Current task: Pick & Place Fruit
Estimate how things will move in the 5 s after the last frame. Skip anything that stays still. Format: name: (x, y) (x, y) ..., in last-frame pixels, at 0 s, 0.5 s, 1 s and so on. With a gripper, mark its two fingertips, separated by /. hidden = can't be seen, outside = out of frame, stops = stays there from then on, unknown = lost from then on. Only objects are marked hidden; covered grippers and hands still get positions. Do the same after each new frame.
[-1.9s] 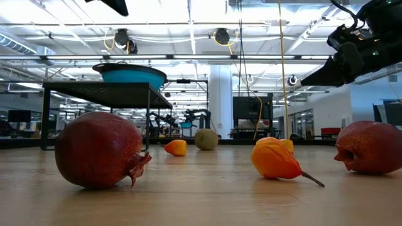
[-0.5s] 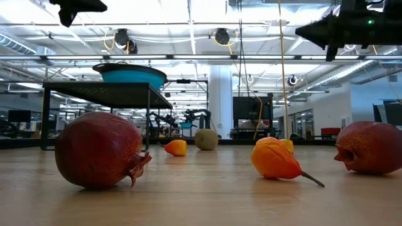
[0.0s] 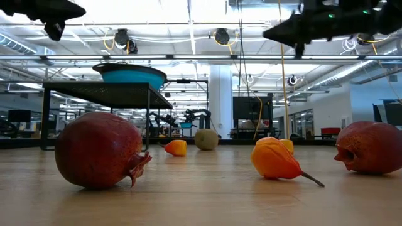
brown kiwi: (206, 139) (206, 139) (206, 139) (206, 139) (206, 139) (205, 139) (204, 139) (203, 139) (200, 127) (195, 80) (192, 28)
robot's left gripper: (85, 13)/(85, 13) (80, 23)/(80, 22) (80, 26)/(80, 25) (80, 25)/(80, 25) (80, 25)/(80, 25) (81, 26)/(79, 24) (80, 26)/(80, 26) (80, 27)/(79, 25) (80, 27)/(79, 25) (82, 20)/(81, 18) outside
robot's right gripper: (264, 34)/(264, 34) (224, 45)/(224, 45) (201, 70)/(201, 72) (206, 104)/(200, 101) (217, 120)/(208, 113) (218, 130)/(207, 122) (217, 144)/(206, 134) (212, 141)/(201, 131) (209, 138)/(203, 131) (200, 76)/(197, 73) (194, 24)/(196, 25)

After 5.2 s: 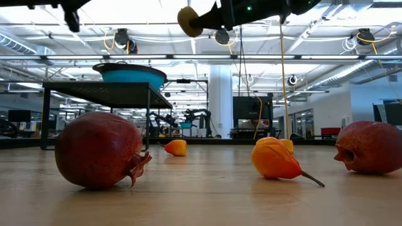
brown kiwi: (190, 21) (189, 14) (191, 9) (193, 6) (194, 7) (195, 8) (185, 14) hidden hidden hidden hidden
robot's left gripper: outside outside outside (186, 6)/outside (191, 10)/outside (192, 12)/(197, 0) (184, 16)/(189, 6) outside outside outside outside
robot's right gripper: (193, 21)/(196, 22) (192, 13)/(195, 12) (195, 12)/(199, 6) (196, 10)/(200, 2) (196, 10)/(200, 2) (195, 11)/(200, 2) (209, 36)/(216, 22) (230, 71)/(232, 64) (224, 74)/(224, 73) (216, 70)/(216, 70) (217, 75)/(217, 75)

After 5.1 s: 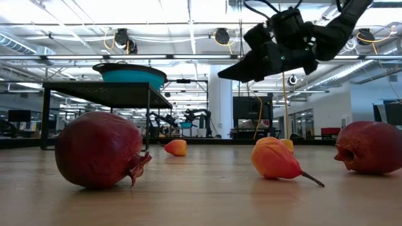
brown kiwi: hidden hidden hidden hidden (169, 0) (165, 3) (159, 11) (145, 35) (133, 50) hidden hidden
robot's left gripper: outside outside outside outside outside (162, 4)/outside (160, 11)/outside (143, 38)/(147, 37) (128, 52)/(135, 51) (136, 67)/(143, 67) (135, 70)/(142, 70)
robot's right gripper: (219, 72)/(219, 72) (250, 61)/(250, 61) (275, 57)/(275, 57) stops

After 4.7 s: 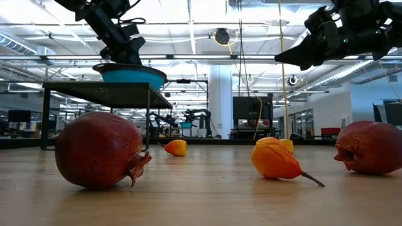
robot's left gripper: (135, 69)/(142, 69) (134, 71)/(141, 71) (133, 68)/(143, 67) (137, 9)/outside outside outside outside (110, 6)/(109, 5) (109, 12)/(108, 10) stops
robot's right gripper: (275, 57)/(275, 57) (275, 57)/(275, 57) (275, 57)/(275, 57) (275, 57)/(275, 57) (276, 57)/(276, 57) (277, 61)/(277, 61) (288, 67)/(288, 67) (332, 73)/(332, 73) (359, 93)/(358, 94) (367, 106)/(358, 109) (352, 121)/(348, 123)

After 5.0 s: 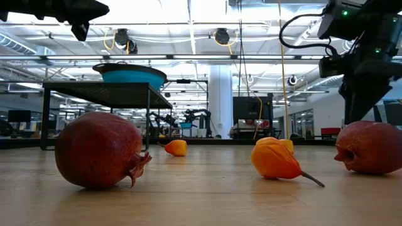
orange habanero pepper: hidden hidden hidden hidden hidden (286, 88) (248, 45) (233, 25) hidden hidden hidden
robot's left gripper: (109, 12)/(108, 10) (109, 12)/(108, 10) (109, 12)/(108, 10) (109, 12)/(108, 10) (109, 12)/(108, 10) (109, 12)/(109, 10) outside outside outside outside outside
robot's right gripper: (352, 121)/(348, 123) (344, 127)/(345, 129) (343, 139)/(344, 139) (340, 142)/(341, 142) (339, 142)/(339, 142) (283, 83)/(283, 87) (246, 36)/(247, 41) (232, 20)/(232, 26) outside/(231, 5) outside outside

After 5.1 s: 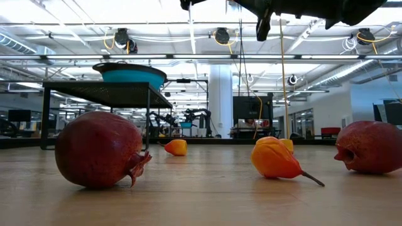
orange habanero pepper: hidden hidden hidden hidden hidden hidden (192, 19) (172, 16) (147, 12) (122, 8) hidden
robot's left gripper: outside outside outside outside outside outside (201, 13)/(203, 11) (163, 27)/(166, 28) (136, 21)/(140, 22) (122, 8)/(127, 6) outside
robot's right gripper: outside outside outside outside outside outside (231, 9)/(231, 22) (234, 31)/(234, 36) (237, 46)/(237, 46) (239, 52)/(239, 52) (239, 52)/(239, 52)

